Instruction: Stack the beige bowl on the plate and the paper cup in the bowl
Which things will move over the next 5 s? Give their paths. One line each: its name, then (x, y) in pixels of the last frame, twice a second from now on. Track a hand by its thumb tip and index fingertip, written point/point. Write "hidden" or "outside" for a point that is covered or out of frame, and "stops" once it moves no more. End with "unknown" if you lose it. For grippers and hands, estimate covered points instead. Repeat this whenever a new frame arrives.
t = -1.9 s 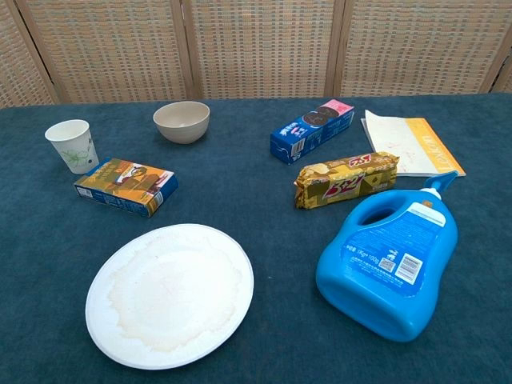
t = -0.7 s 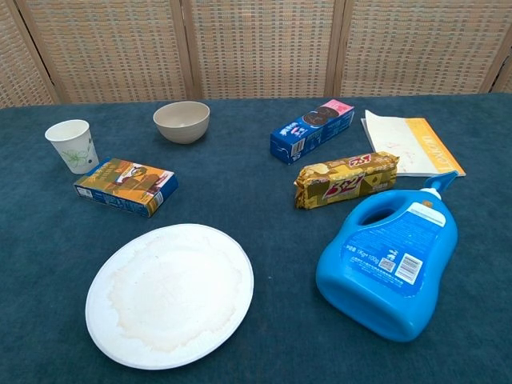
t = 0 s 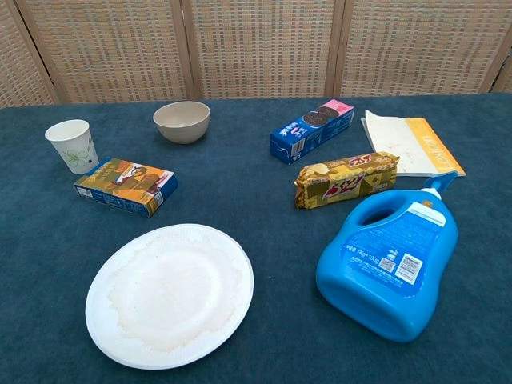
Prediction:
beige bowl: (182, 122) (182, 122) (182, 122) (182, 122) (182, 122) (182, 122) (181, 123) (181, 124) (184, 113) (192, 102) (197, 106)
five-fingered robot hand: outside (20, 99)/(37, 34) (77, 106)/(90, 69) (142, 122)/(151, 98) (159, 131)/(167, 113) (165, 136)/(172, 119) (166, 142)/(173, 126) (166, 137)/(170, 127) (170, 124)/(172, 117) (177, 112)/(178, 106) (172, 119)/(174, 111)

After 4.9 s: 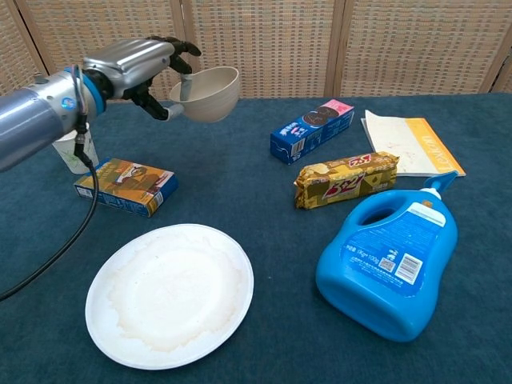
beige bowl: (205, 94) (166, 153) (155, 204) (170, 243) (166, 267) (163, 269) (159, 271) stops
five-fingered robot hand: (182, 108)/(184, 100) (130, 164)/(132, 156) (110, 216)/(113, 210) (125, 257)/(127, 253) (120, 280)/(121, 276) (117, 281)/(120, 276) (104, 277)/(129, 252) (66, 203)/(97, 165) (23, 136)/(42, 109) (21, 132)/(34, 115) (38, 144)/(50, 131)

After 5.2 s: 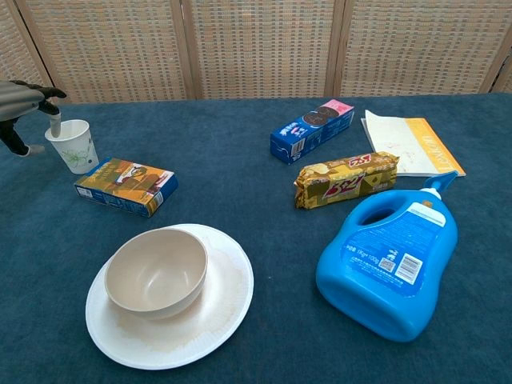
white paper cup: (73, 146) (70, 150) (72, 126) (85, 110) (101, 148) (123, 188) (129, 218) (131, 235) (140, 244) (144, 251) (152, 266)
five-fingered robot hand: (44, 149)/(55, 136) (64, 158)/(65, 144) (65, 144)/(64, 132) (72, 129)/(71, 112) (81, 164)/(84, 144) (101, 205)/(106, 184) (104, 233)/(111, 214) (104, 247)/(112, 231) (115, 253)/(120, 241) (117, 254)/(124, 246) (117, 250)/(135, 246)

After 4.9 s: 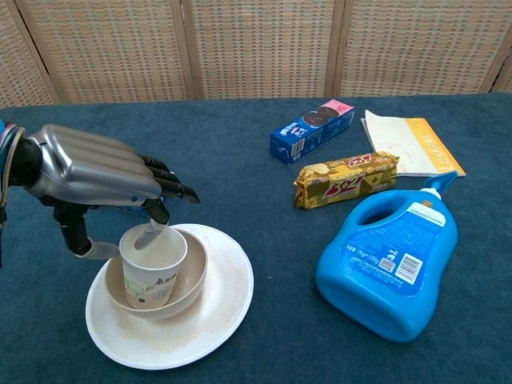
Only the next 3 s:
five-fingered robot hand: (119, 251)/(138, 247) (107, 247)/(126, 243) (112, 225)/(132, 220) (106, 216)/(128, 211) (46, 191)/(85, 123) (2, 172)/(54, 58) outside

